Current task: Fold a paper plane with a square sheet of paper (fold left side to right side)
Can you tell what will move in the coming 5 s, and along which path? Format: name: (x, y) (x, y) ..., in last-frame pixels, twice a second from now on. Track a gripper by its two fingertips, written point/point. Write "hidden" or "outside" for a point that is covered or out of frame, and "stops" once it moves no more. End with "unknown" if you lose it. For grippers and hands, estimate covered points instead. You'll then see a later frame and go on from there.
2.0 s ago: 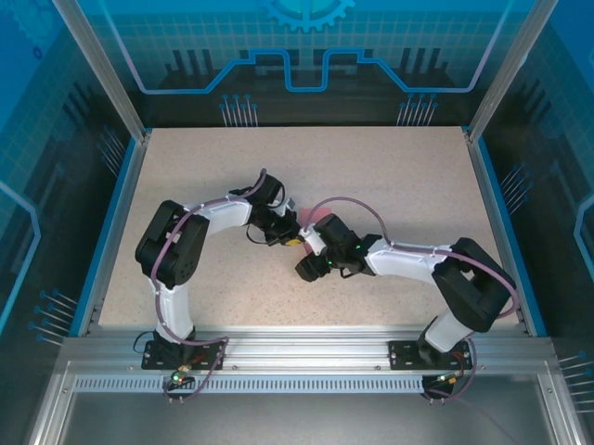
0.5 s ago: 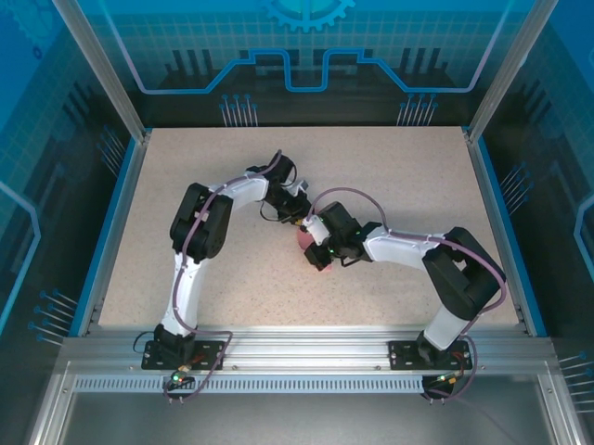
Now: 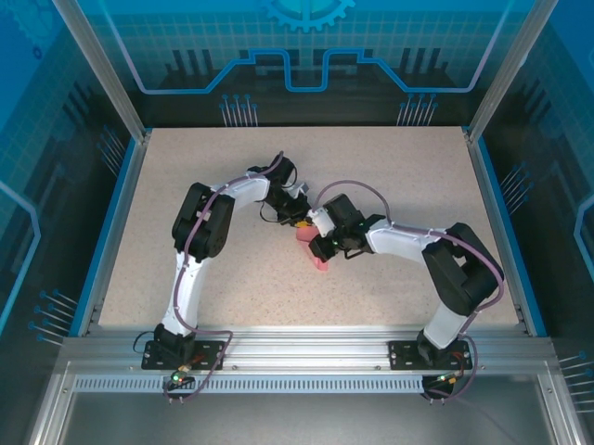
robot's left gripper: (310, 226)/(313, 225) (310, 226)/(313, 225) (310, 226)/(313, 225) (310, 226)/(313, 225) (310, 226)/(313, 225) (310, 226)/(313, 225) (309, 221)/(316, 219) (291, 217)/(296, 216) (306, 238)/(310, 237) (308, 243)/(311, 242) (306, 246)/(309, 245)

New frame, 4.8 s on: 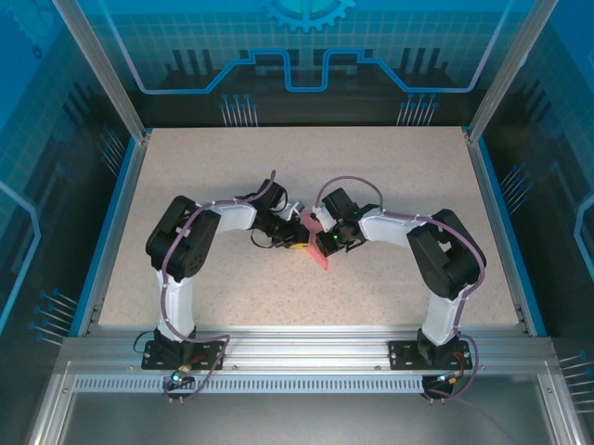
robot's right gripper: (321, 247)/(322, 247) (320, 247)/(322, 247) (321, 237)/(328, 235) (313, 262)/(315, 262) (314, 261)/(316, 261) (315, 261)/(317, 261) (317, 263)/(319, 263) (318, 268)/(320, 268) (316, 258)/(318, 258) (317, 259)/(319, 260) (319, 262)/(321, 263)

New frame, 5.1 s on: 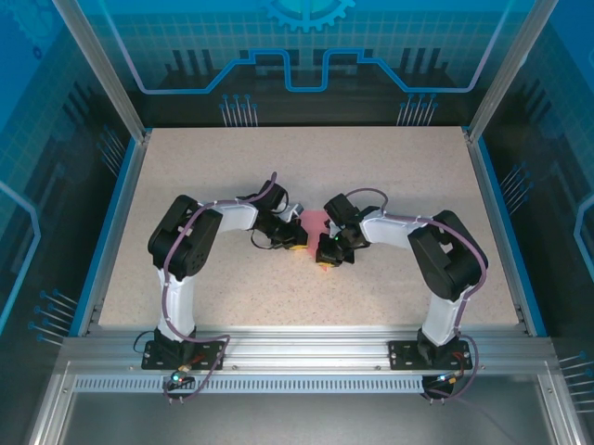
robot's left gripper: (306, 247)/(307, 246) (306, 247)/(307, 246) (307, 247)/(308, 247) (307, 247)/(308, 247) (306, 247)/(308, 246) (306, 245)/(309, 245) (311, 255)/(313, 254) (312, 253)/(313, 253) (308, 250)/(309, 250) (297, 239)/(298, 239) (291, 234)/(295, 233)
robot's right gripper: (320, 263)/(321, 264) (320, 264)/(322, 265) (328, 272)/(329, 273) (325, 265)/(326, 266) stops

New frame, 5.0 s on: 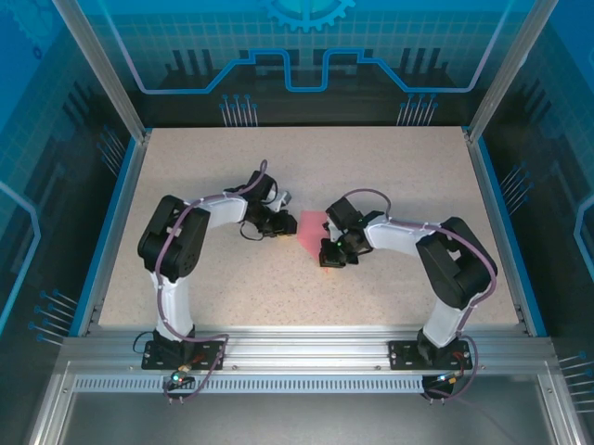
robot's left gripper: (290, 234)/(295, 233) (280, 237)/(290, 233) (288, 243)/(298, 238) (295, 244)/(306, 239) (308, 235)/(315, 232) (311, 231)/(315, 229) (311, 229)/(315, 227) (307, 230)/(315, 226) (288, 218)/(298, 211) (294, 234)/(300, 230) (307, 232)/(314, 228)
robot's right gripper: (323, 265)/(323, 265) (326, 247)/(340, 244) (325, 244)/(331, 243) (331, 242)/(331, 242) (333, 238)/(343, 237) (323, 262)/(334, 257) (320, 260)/(328, 256) (324, 259)/(327, 258) stops

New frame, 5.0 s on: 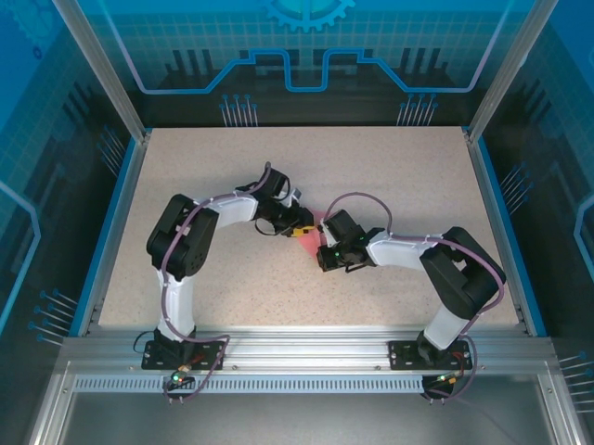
robot's right gripper: (322, 260)/(323, 260) (321, 260)/(323, 260) (320, 259)/(325, 258) (327, 238)/(336, 240) (318, 236)/(324, 238) (317, 238)/(323, 240) (313, 241)/(319, 243) (313, 241)/(317, 242) (313, 242)/(317, 243) (315, 240)/(322, 241) (319, 234)/(325, 236)

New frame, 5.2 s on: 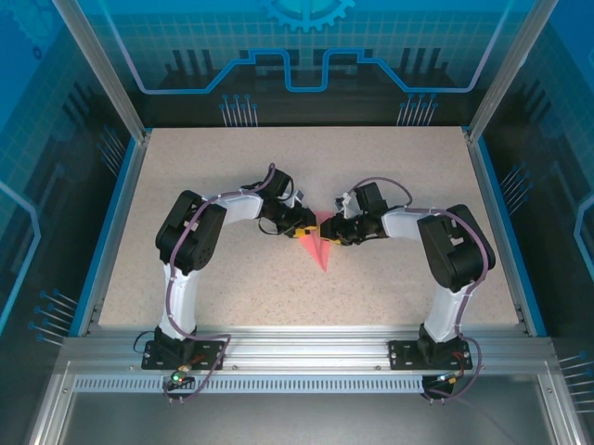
robot's left gripper: (308, 234)/(316, 229) (308, 233)/(316, 229) (308, 233)/(316, 229) (308, 234)/(316, 229) (304, 232)/(313, 228) (321, 224)/(321, 224) (320, 230)/(320, 230) (318, 234)/(318, 234) stops
robot's right gripper: (319, 235)/(325, 238) (323, 236)/(323, 236) (326, 236)/(327, 236) (327, 239)/(328, 239) (328, 239)/(329, 240) (328, 239)/(329, 240) (328, 239)/(329, 240) (328, 240)/(329, 240) (329, 232)/(334, 233) (316, 254)/(319, 255) (317, 260)/(321, 261)

